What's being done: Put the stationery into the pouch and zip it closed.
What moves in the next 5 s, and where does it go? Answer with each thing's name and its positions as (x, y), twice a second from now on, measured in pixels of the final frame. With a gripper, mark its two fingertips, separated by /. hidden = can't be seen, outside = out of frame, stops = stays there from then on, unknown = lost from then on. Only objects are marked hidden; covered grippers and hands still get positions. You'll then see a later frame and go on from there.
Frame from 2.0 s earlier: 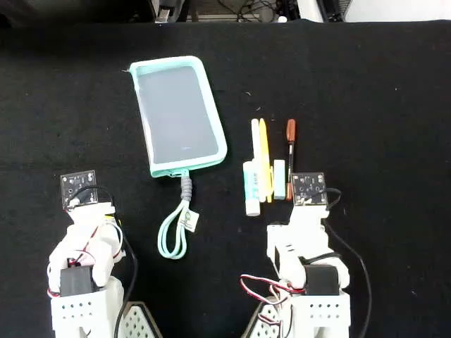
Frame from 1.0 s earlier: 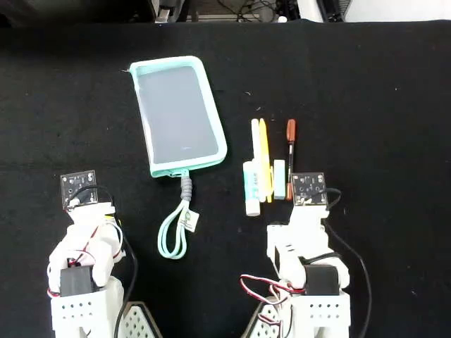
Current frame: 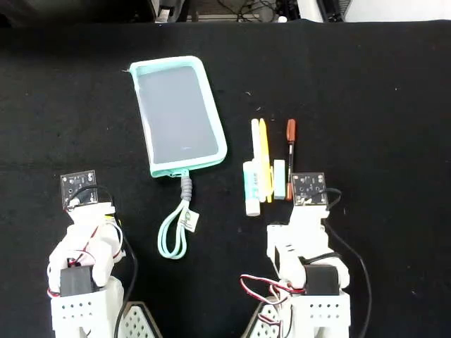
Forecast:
right gripper: (282, 222)/(289, 222) (273, 223)/(280, 222) (234, 244)/(240, 241) (222, 217)/(238, 213) (238, 180)/(264, 172) (260, 160)/(290, 142) (229, 168)/(258, 149) (185, 183)/(211, 164) (178, 190)/(202, 175) (185, 192)/(199, 183) (199, 195)/(207, 189)

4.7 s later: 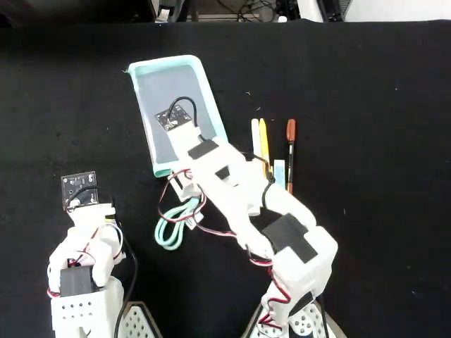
mint mesh zipper pouch: (178, 115) (183, 119) (188, 123) (188, 123) (188, 123) (188, 123) (187, 118) (185, 113) stops
left gripper: (99, 206)/(105, 206) (99, 206)/(105, 206) (99, 206)/(105, 206) (99, 206)/(105, 206) (99, 206)/(105, 206) (99, 206)/(105, 206) (104, 180)/(115, 180) (109, 154)/(127, 153) (113, 156)/(141, 155) (124, 162)/(172, 165) (129, 163)/(175, 164)
right gripper: (191, 192)/(199, 186) (204, 197)/(212, 192) (218, 202)/(225, 197) (216, 201)/(223, 196) (214, 200)/(221, 195) (214, 200)/(221, 195) (203, 186)/(210, 181) (192, 171)/(199, 166) stops

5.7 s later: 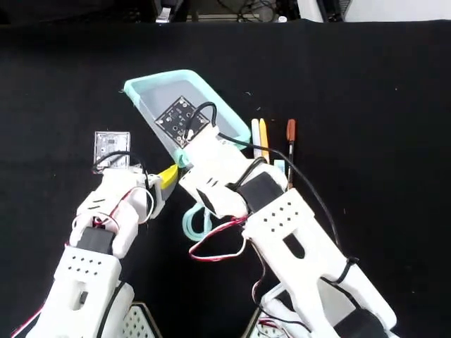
mint mesh zipper pouch: (187, 115) (185, 115) (184, 115) (183, 114) (188, 120) (174, 133) (156, 136) (161, 139) (164, 140) (159, 139) (149, 138)
left gripper: (136, 165)/(178, 164) (138, 162)/(177, 163) (140, 160)/(176, 162) (141, 158)/(176, 160) (138, 157)/(161, 158) (117, 155)/(122, 156) (99, 152)/(104, 153) (101, 155)/(112, 156) (103, 154)/(123, 155) (104, 150)/(113, 151) (99, 145)/(105, 146)
right gripper: (190, 168)/(197, 163) (188, 169)/(195, 164) (186, 169)/(193, 164) (185, 170)/(192, 165) (185, 170)/(193, 165) (187, 171)/(194, 166) (198, 167)/(206, 162) (211, 159)/(218, 155) (213, 157)/(221, 153) (212, 157)/(220, 153) (216, 149)/(223, 144)

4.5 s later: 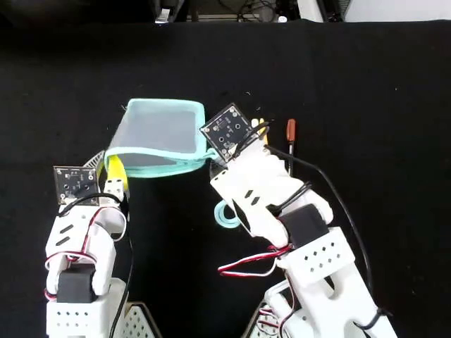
mint mesh zipper pouch: (159, 139) (149, 138) (159, 130) (161, 127) (164, 127) (163, 130) (163, 133) (164, 136) (164, 138) (161, 139) (159, 140)
left gripper: (104, 150)/(113, 151) (99, 145)/(105, 146) (113, 153)/(120, 153) (116, 154)/(123, 155) (119, 155)/(125, 156) (119, 157)/(125, 157) (117, 157)/(123, 157) (115, 156)/(121, 157) (113, 156)/(119, 156) stops
right gripper: (212, 157)/(220, 153) (216, 149)/(223, 144) (214, 150)/(222, 145) (214, 150)/(222, 145) (214, 150)/(222, 145) (214, 150)/(222, 145) (215, 154)/(224, 146) (215, 161)/(228, 148) (220, 165)/(236, 149) (239, 155)/(262, 144) (259, 145)/(288, 139)

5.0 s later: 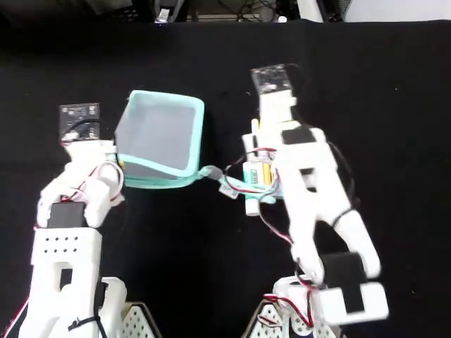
mint mesh zipper pouch: (159, 140) (134, 136) (130, 134) stops
green and white glue stick: (251, 189) (251, 189) (251, 189) (252, 188) (247, 186) (244, 185) (253, 205) (256, 212) stops
left gripper: (111, 156)/(117, 156) (92, 155)/(98, 155) stops
right gripper: (259, 145)/(288, 139) (246, 162)/(274, 152) (252, 170)/(279, 161) (244, 173)/(270, 163) (240, 177)/(265, 168) (239, 174)/(264, 164) (243, 195)/(268, 183) (245, 202)/(268, 189) (246, 199)/(266, 188) (244, 193)/(263, 182) (243, 199)/(262, 188)

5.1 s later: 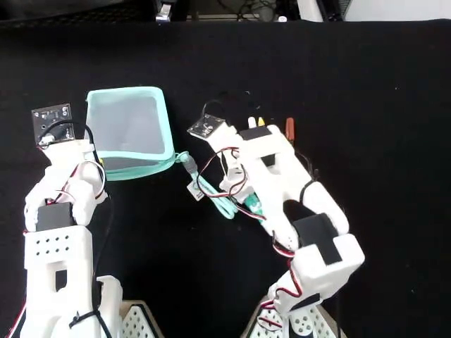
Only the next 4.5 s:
green and white glue stick: (258, 210) (254, 212) (254, 219) (257, 226) (261, 233) (264, 238) (264, 238) (271, 238) (276, 239) (275, 238)
right gripper: (243, 200)/(261, 189) (237, 199)/(254, 189) (235, 206)/(249, 196) (238, 197)/(254, 187) (241, 188)/(258, 178) (245, 185)/(264, 176) (256, 206)/(275, 198) (259, 216)/(277, 209) (258, 218)/(275, 211) (258, 221)/(275, 213)

